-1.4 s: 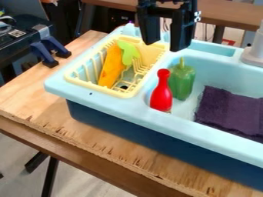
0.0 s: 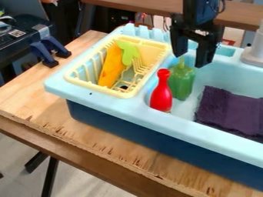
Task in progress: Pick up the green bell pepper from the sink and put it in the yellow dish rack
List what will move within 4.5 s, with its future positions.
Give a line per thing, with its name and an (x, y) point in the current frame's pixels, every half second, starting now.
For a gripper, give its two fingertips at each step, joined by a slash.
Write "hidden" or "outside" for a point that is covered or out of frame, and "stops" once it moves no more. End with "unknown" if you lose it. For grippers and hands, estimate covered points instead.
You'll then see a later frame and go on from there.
green bell pepper: (181, 81) (181, 81) (182, 81) (179, 77) (161, 55) (142, 39) (116, 46) (125, 77) (125, 79) (124, 81)
black robot gripper: (181, 55)/(201, 66) (176, 57)/(192, 66) (181, 65)/(187, 68) (177, 60)/(184, 63) (159, 36)/(166, 39) (140, 18)/(146, 21) (113, 27)/(120, 30) (124, 57)/(131, 60) (125, 48)/(139, 52) (126, 38)/(147, 44)

